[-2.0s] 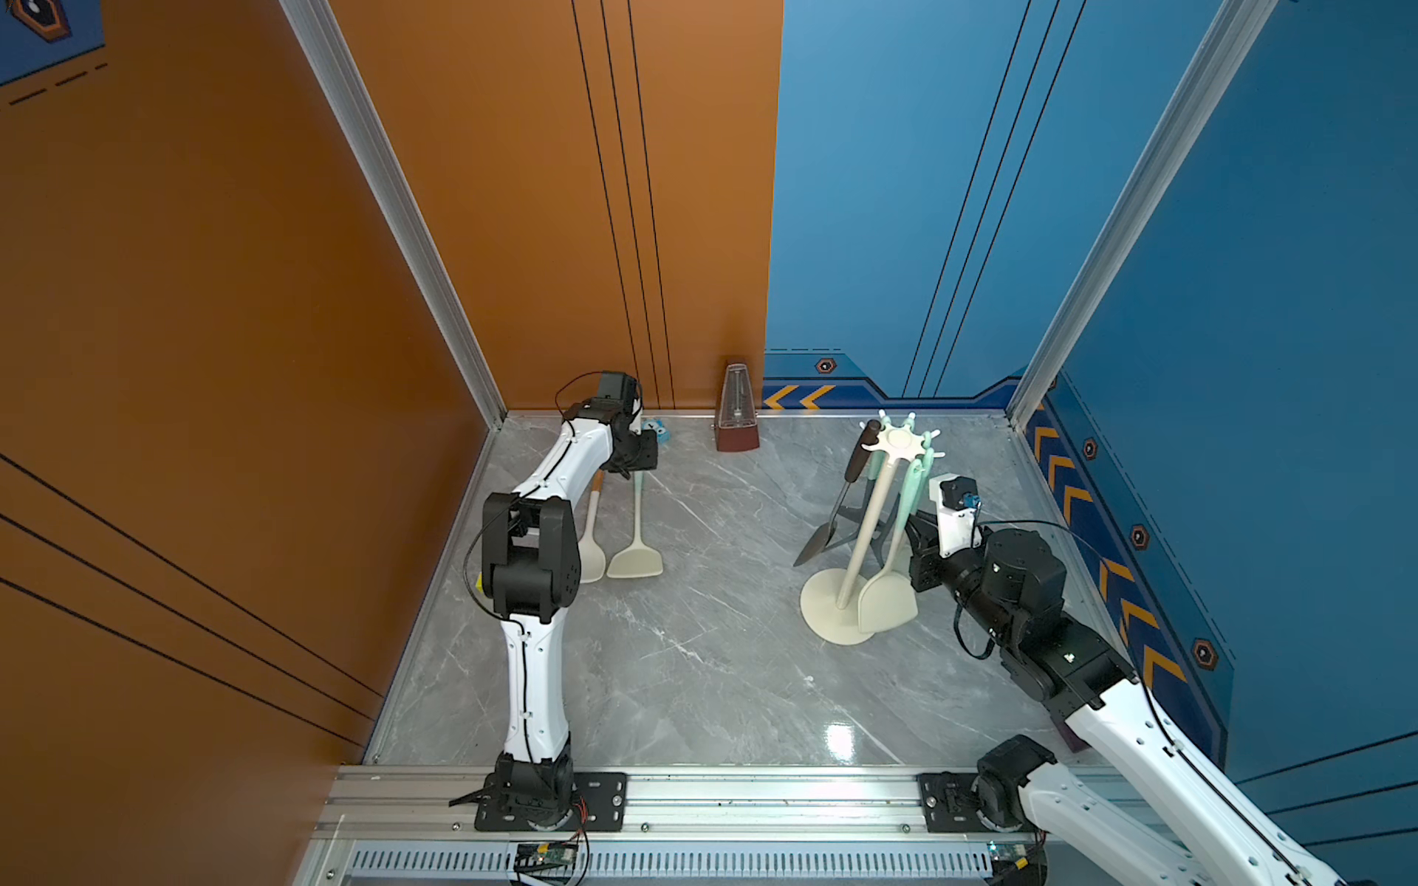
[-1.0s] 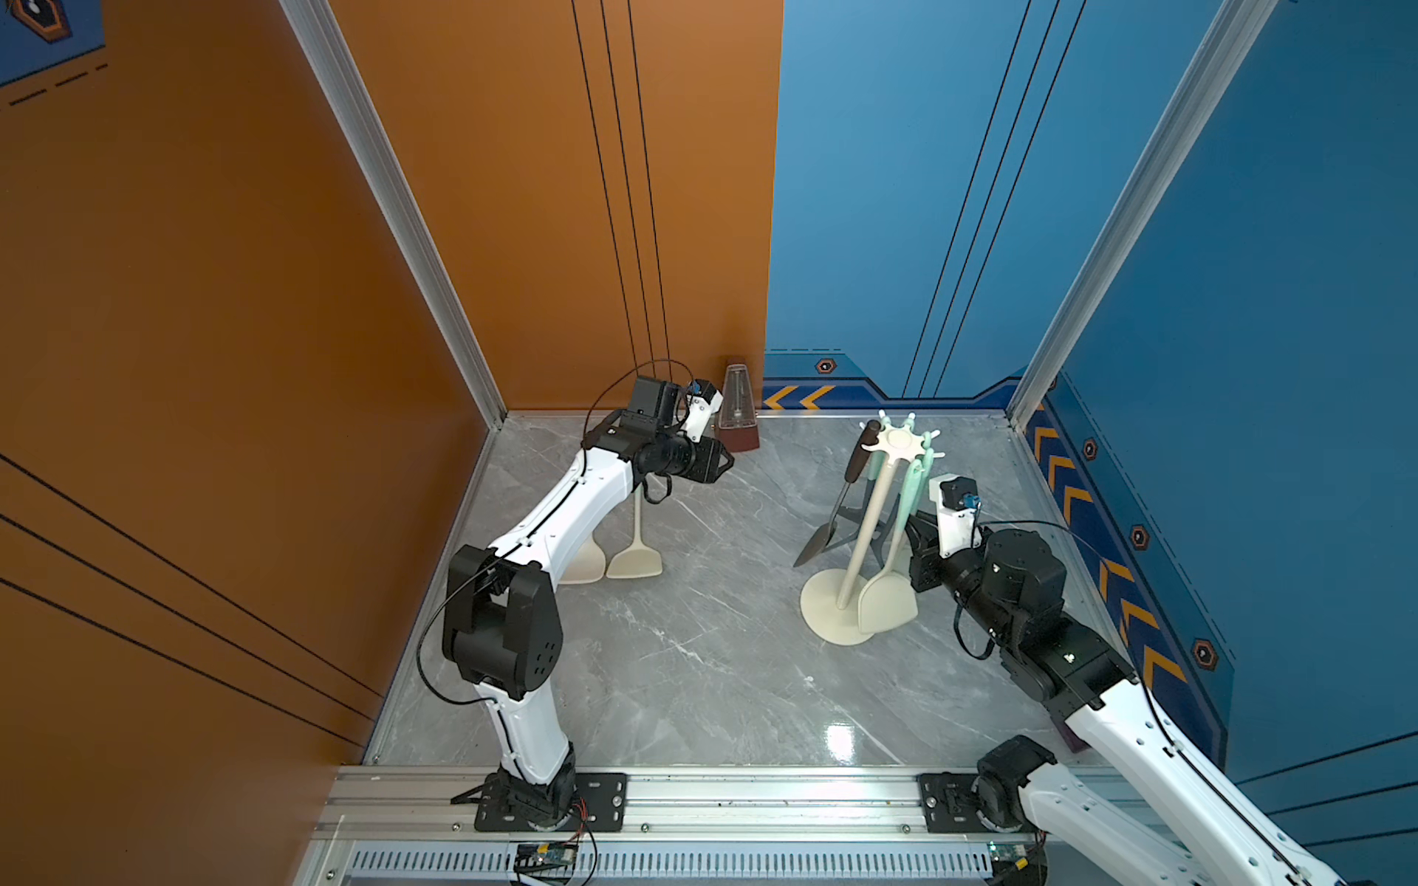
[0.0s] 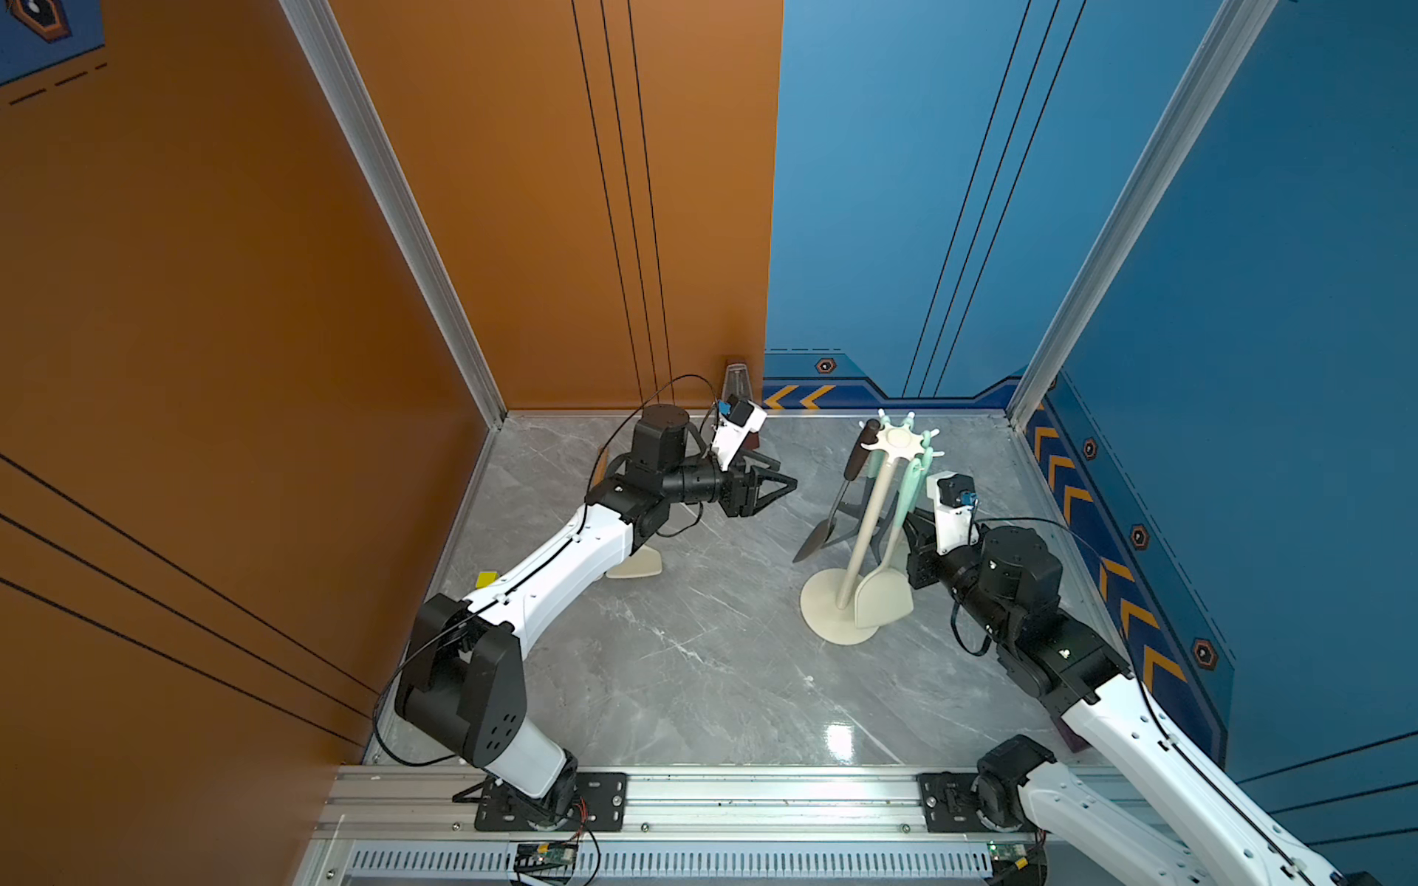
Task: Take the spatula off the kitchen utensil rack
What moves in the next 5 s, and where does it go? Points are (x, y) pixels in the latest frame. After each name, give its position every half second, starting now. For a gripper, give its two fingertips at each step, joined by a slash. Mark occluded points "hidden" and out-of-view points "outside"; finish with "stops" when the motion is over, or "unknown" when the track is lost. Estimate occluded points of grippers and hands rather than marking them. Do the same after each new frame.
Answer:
metal spatula with dark brown handle: (837, 496) (837, 496) (837, 496) (837, 497) (837, 498) (834, 497) (831, 496) (800, 487) (779, 484) (754, 472) (733, 465)
robot's left gripper: (780, 466)/(796, 484) (815, 471)/(824, 485) (843, 475)/(851, 489) (846, 485)/(856, 500) (852, 492)/(858, 501) (853, 486)/(856, 491) (843, 486)/(846, 490) (809, 475)/(813, 478) (791, 467)/(796, 470) (760, 449)/(765, 451) (728, 436)/(733, 437)

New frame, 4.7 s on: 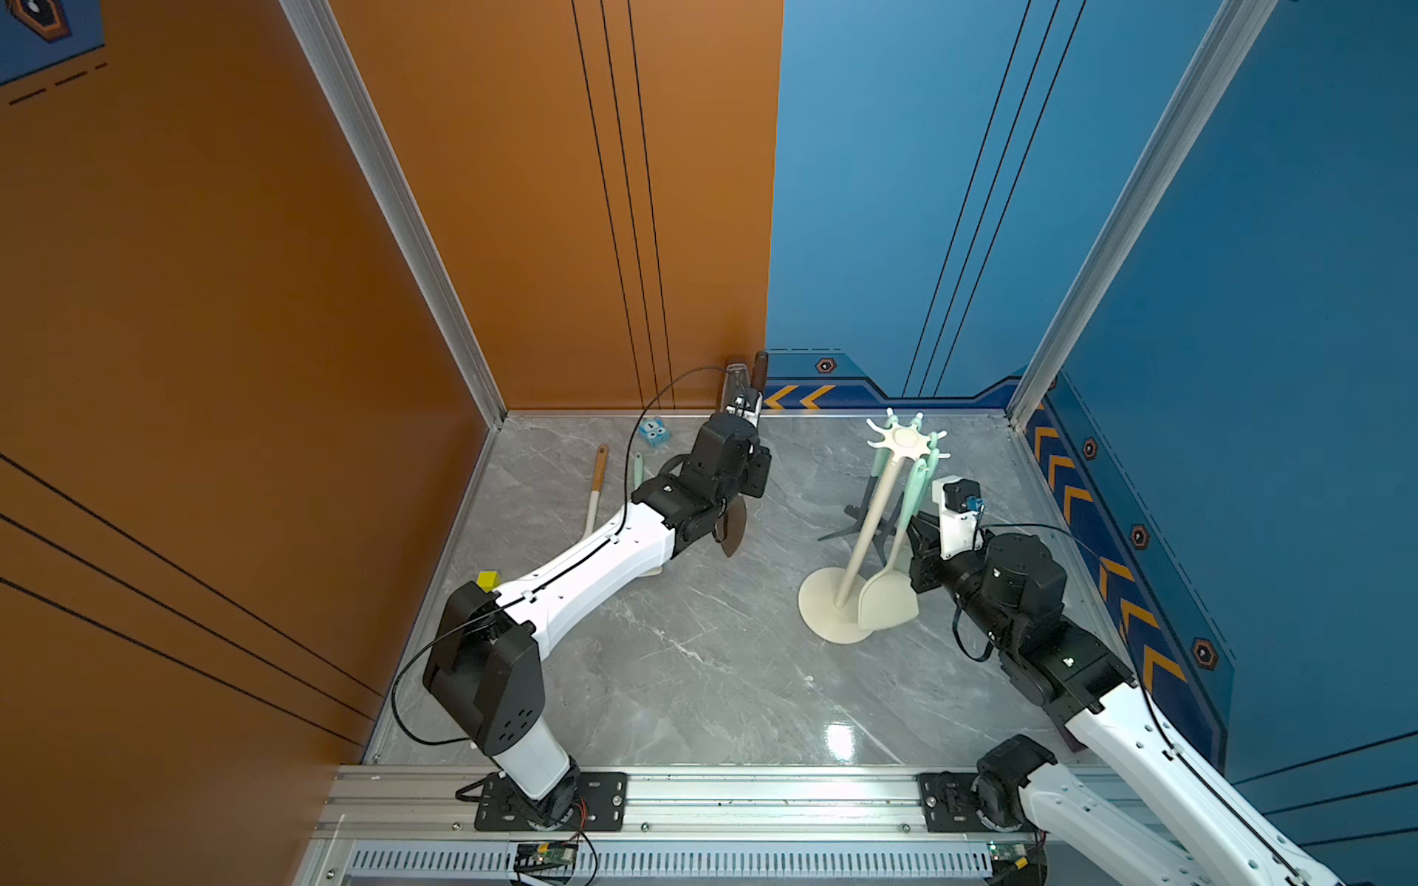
metal spatula with dark brown handle: (742, 465) (726, 465) (707, 474) (694, 481) (693, 488) (692, 493) (690, 499) stops
robot's left gripper: (747, 442)/(752, 444) (721, 431)/(727, 431) (706, 449)/(711, 448) (683, 455)/(688, 454) (689, 469)/(693, 468) (688, 457)/(692, 457) (686, 462)/(691, 462) (682, 477)/(686, 477) stops

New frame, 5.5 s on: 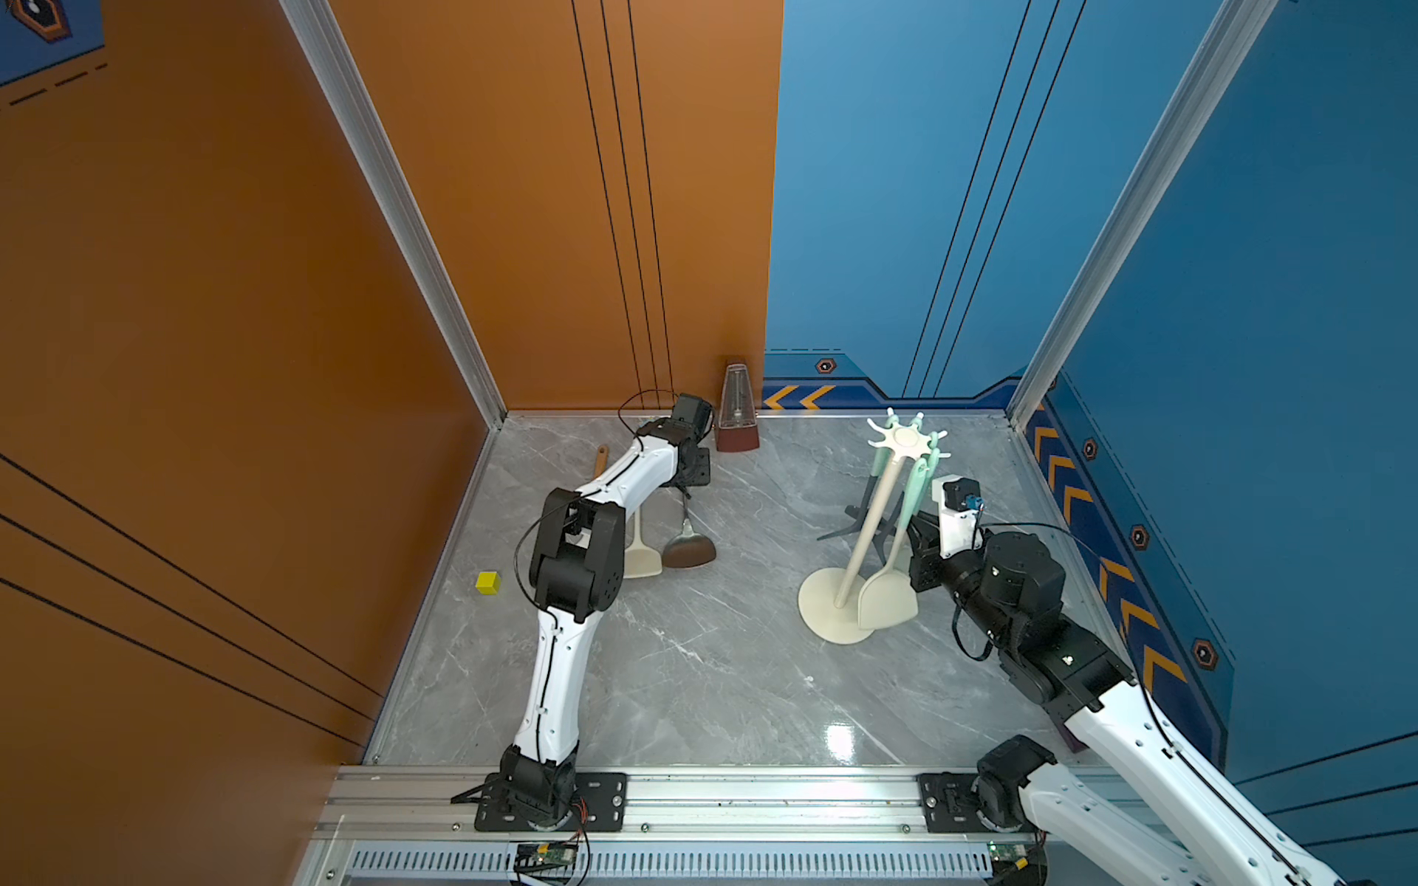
robot's left gripper: (674, 474)/(697, 473) (694, 468)/(722, 468) (733, 476)/(759, 482) (778, 481)/(800, 501) (822, 493)/(841, 522) (858, 495)/(874, 522) (886, 502)/(898, 523) (899, 505)/(910, 523) (911, 505)/(920, 520) (923, 511)/(928, 518) (923, 515)/(927, 521)

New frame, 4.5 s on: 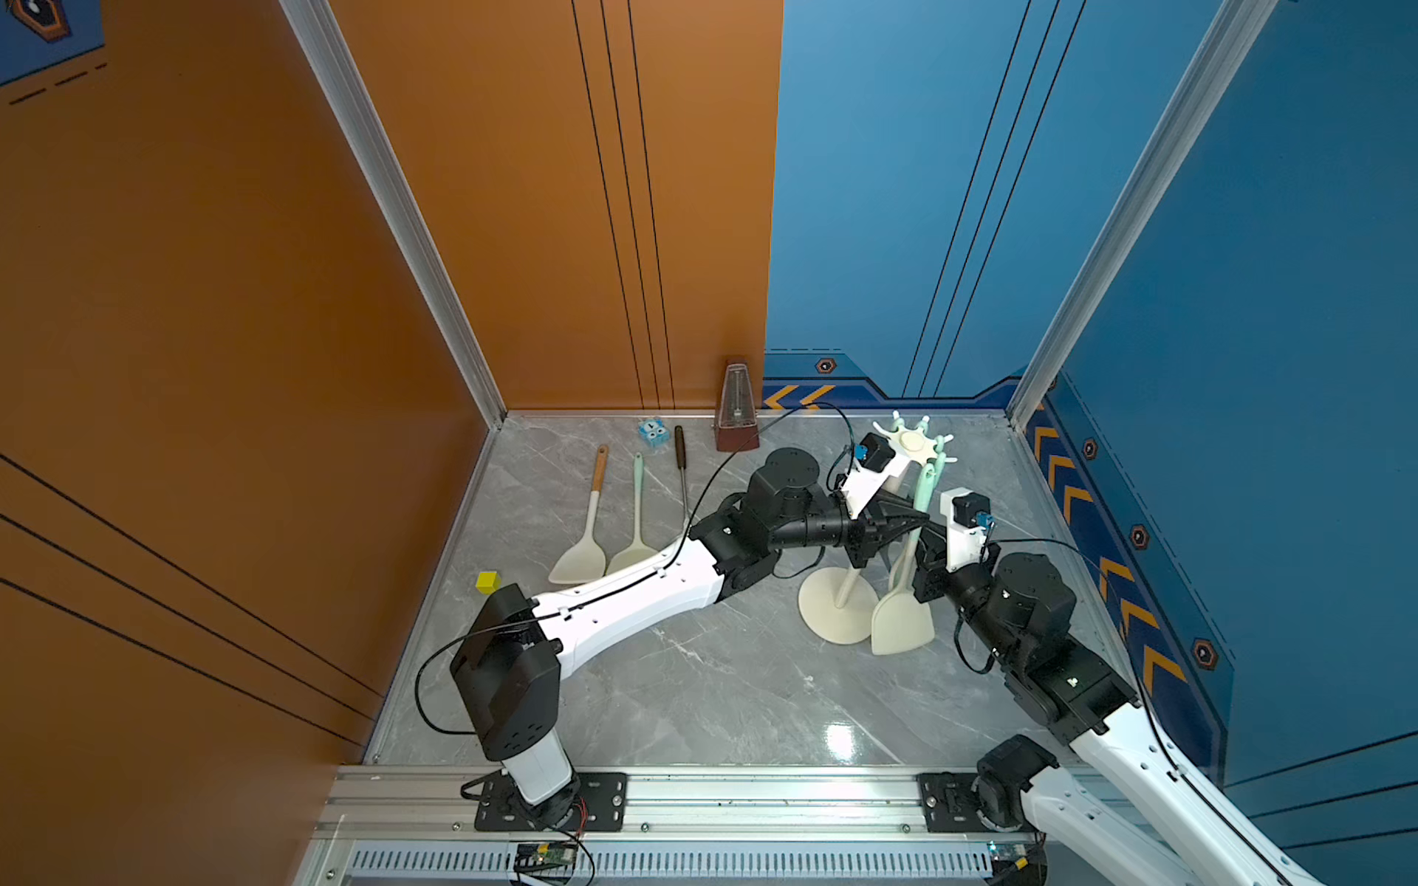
cream spatula with mint handle: (906, 576) (885, 576) (878, 584) (870, 598) (827, 585) (791, 555) (777, 534) (765, 514) (758, 492) stops
robot's left gripper: (923, 511)/(928, 518) (921, 515)/(925, 521) (909, 520)/(913, 527) (902, 538)/(905, 546) (845, 516)/(849, 522) (792, 483)/(797, 487) (772, 458)/(776, 460) (766, 442)/(770, 444) (762, 425)/(766, 426) (765, 433)/(768, 434) (757, 438)/(761, 438)

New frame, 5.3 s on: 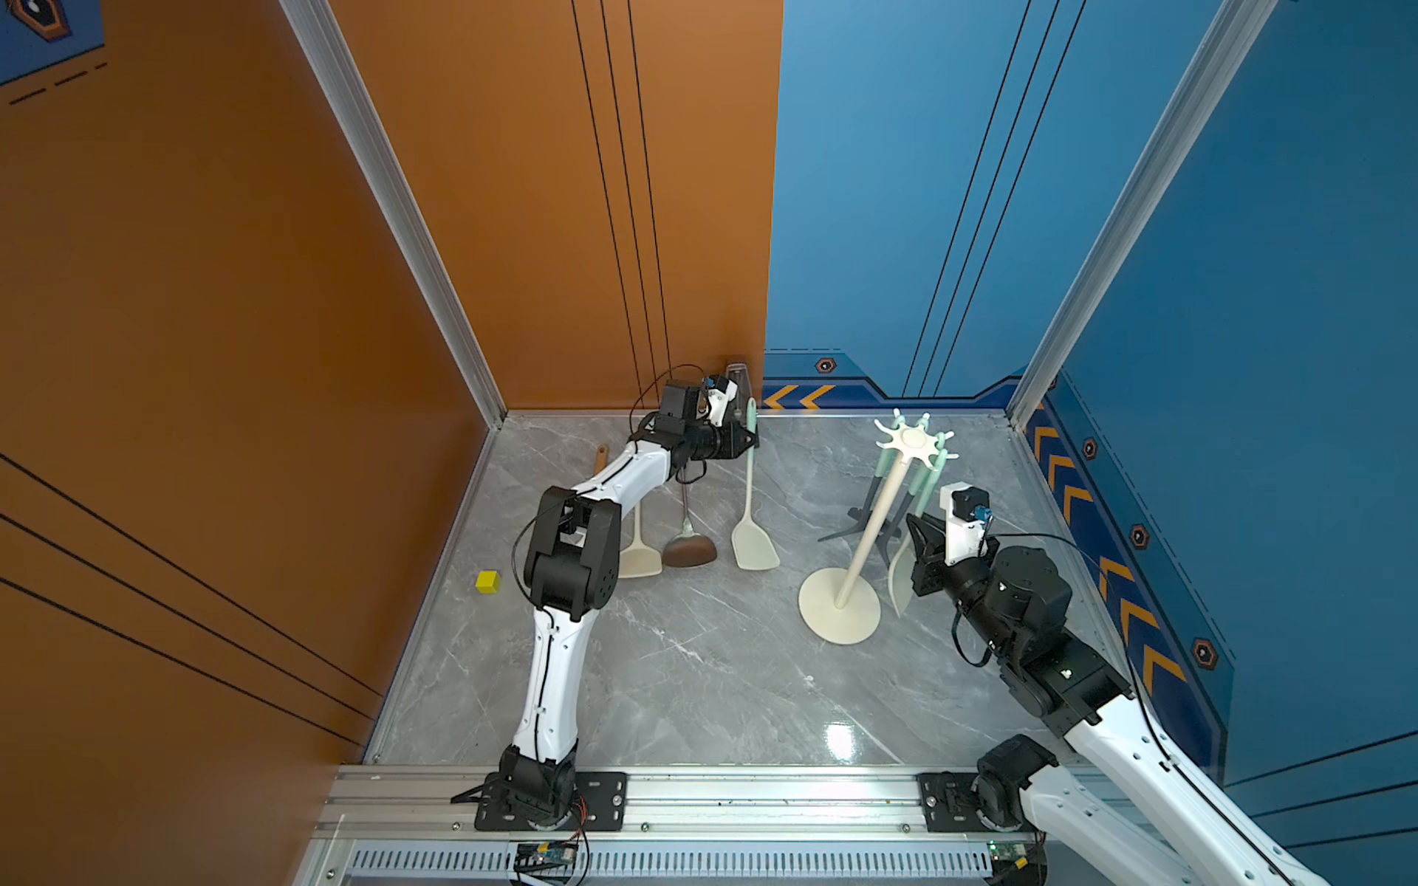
robot's left gripper: (751, 438)/(755, 438) (748, 442)/(752, 441) (749, 458)/(753, 456) (742, 466)/(747, 464) (732, 478)/(744, 474) (728, 481)/(749, 475) (758, 442)/(788, 444) (828, 491)/(856, 525) (857, 490)/(885, 526) (872, 488)/(892, 510) (878, 493)/(886, 501)

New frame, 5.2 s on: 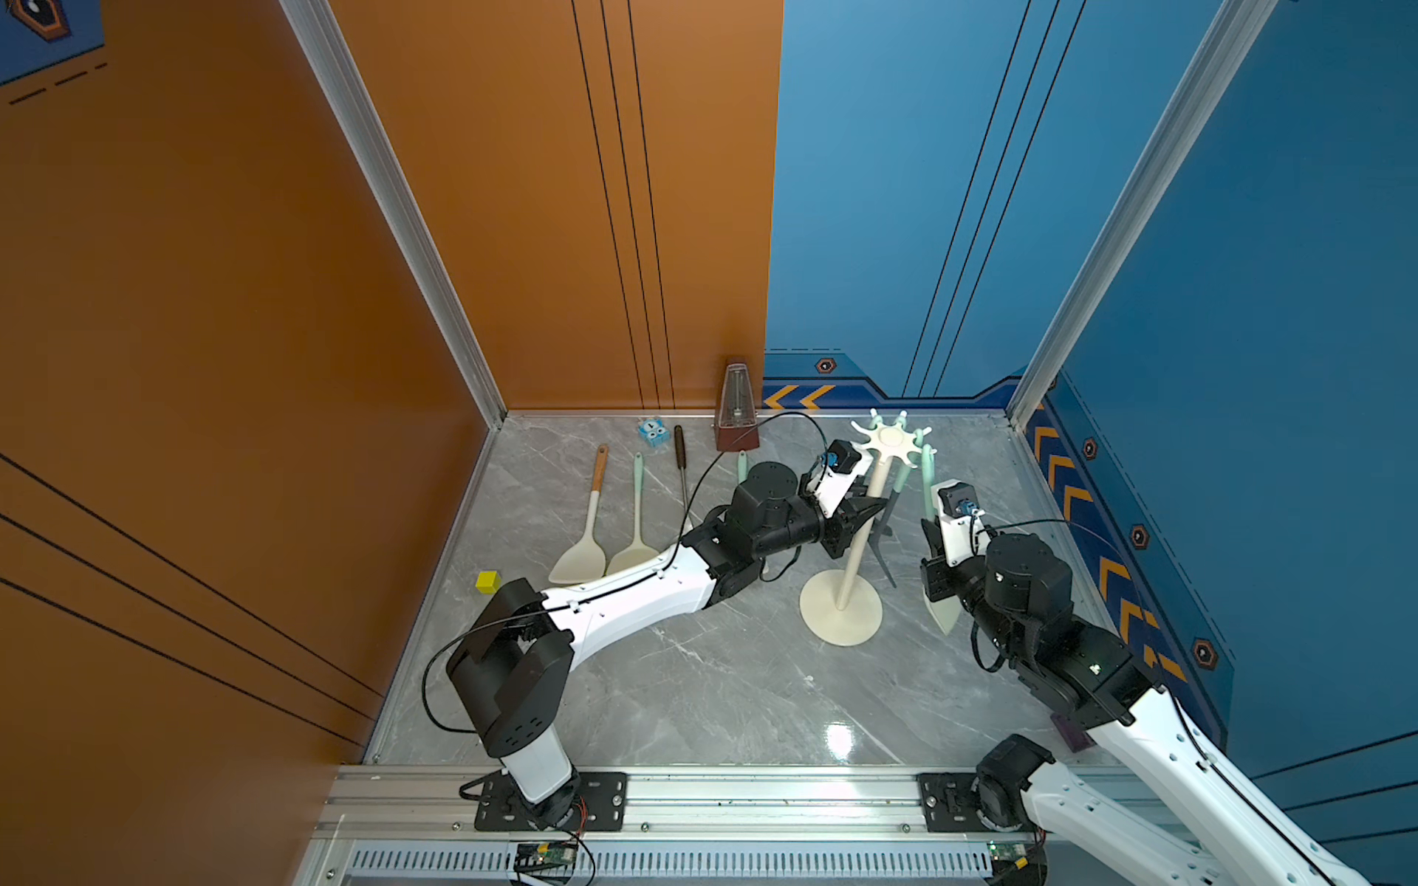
cream spatula with mint handle: (937, 556) (960, 549) (970, 542) (968, 525) (954, 494) (977, 468) (988, 470) (991, 479) (990, 485) (986, 490) (977, 494)
cream utensil rack: (860, 540) (860, 540) (856, 545) (846, 555) (828, 564) (819, 569) stops
grey utensil with mint handle: (882, 527) (882, 527) (878, 531) (869, 542) (854, 551) (845, 558) (840, 562) stops
robot's left gripper: (878, 492)/(886, 501) (878, 493)/(886, 501) (874, 496)/(881, 506) (862, 508)/(870, 517) (842, 518)/(850, 528) (833, 523)/(841, 533) (822, 526)/(831, 536) stops
robot's right gripper: (925, 522)/(931, 519) (950, 517)/(957, 515) (970, 512)/(977, 512) (962, 486)/(970, 486) (947, 454)/(953, 454) (972, 426)/(978, 426) (969, 446)/(975, 446) (979, 461)/(984, 460) (982, 474)/(987, 474) (978, 473)/(983, 472) (971, 479)/(979, 478)

